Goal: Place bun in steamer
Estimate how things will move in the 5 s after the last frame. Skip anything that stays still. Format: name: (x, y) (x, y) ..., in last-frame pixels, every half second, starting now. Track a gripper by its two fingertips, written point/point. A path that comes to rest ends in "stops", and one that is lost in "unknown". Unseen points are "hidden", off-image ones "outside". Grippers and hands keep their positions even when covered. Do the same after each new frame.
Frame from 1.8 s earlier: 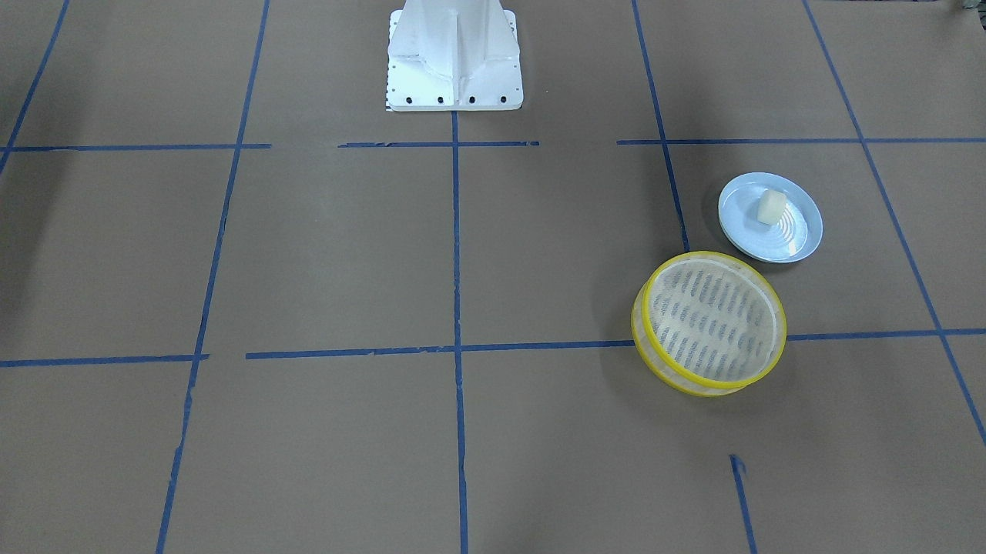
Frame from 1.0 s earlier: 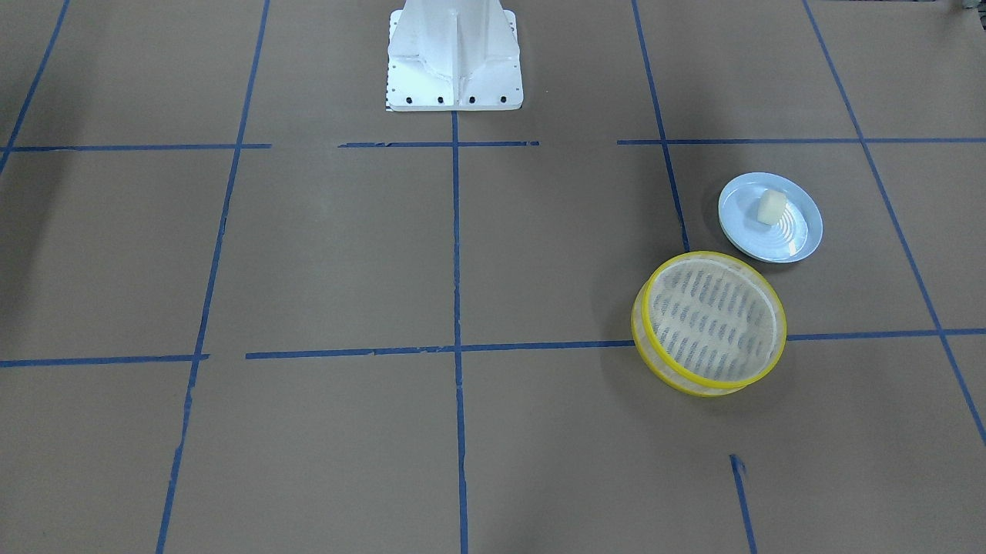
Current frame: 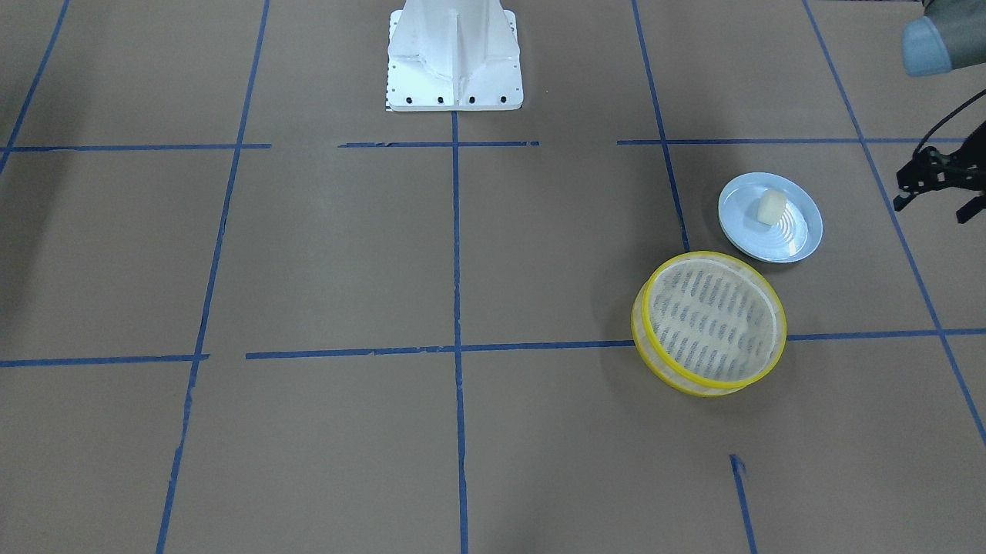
robot's left gripper: (964, 217)/(905, 206) (856, 218)/(803, 206) (818, 214)/(769, 201) (808, 214)/(760, 201) (798, 215)/(754, 201) (796, 214)/(753, 201) (791, 212)/(753, 201) (784, 208)/(751, 198) (780, 208)/(752, 199) (776, 207)/(754, 200) (773, 202)/(754, 195)

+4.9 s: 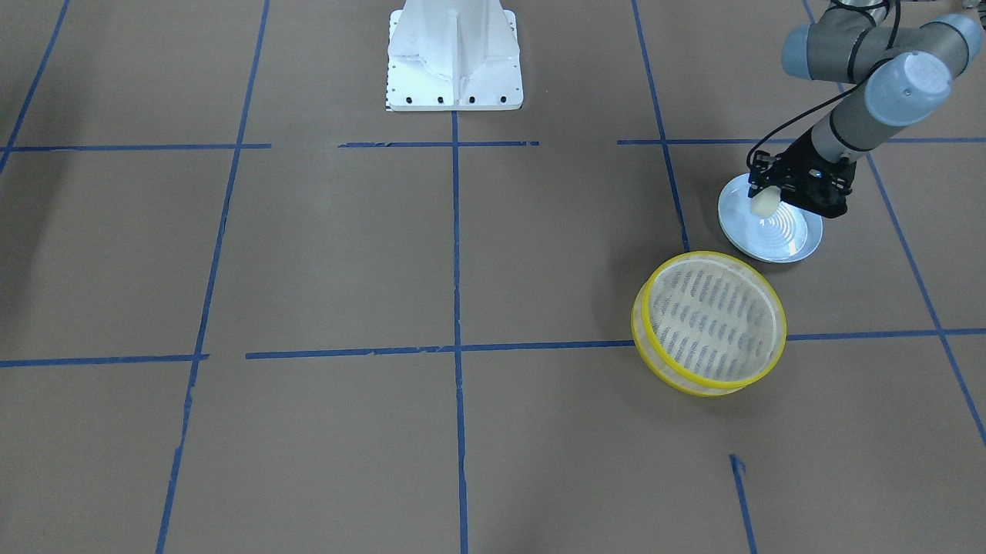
white bun: (766, 200) (766, 230) (747, 269) (729, 301) (720, 306) (716, 311) (715, 314) stops
robot's left gripper: (771, 202)/(751, 195) (770, 223)/(750, 219) (741, 273)/(723, 273) (724, 294)/(705, 295) (713, 295)/(695, 296) (718, 300)/(699, 301) (720, 306)/(699, 307) (718, 305)/(695, 306) (722, 305)/(691, 306) (779, 317)/(728, 320) (946, 291)/(883, 290)

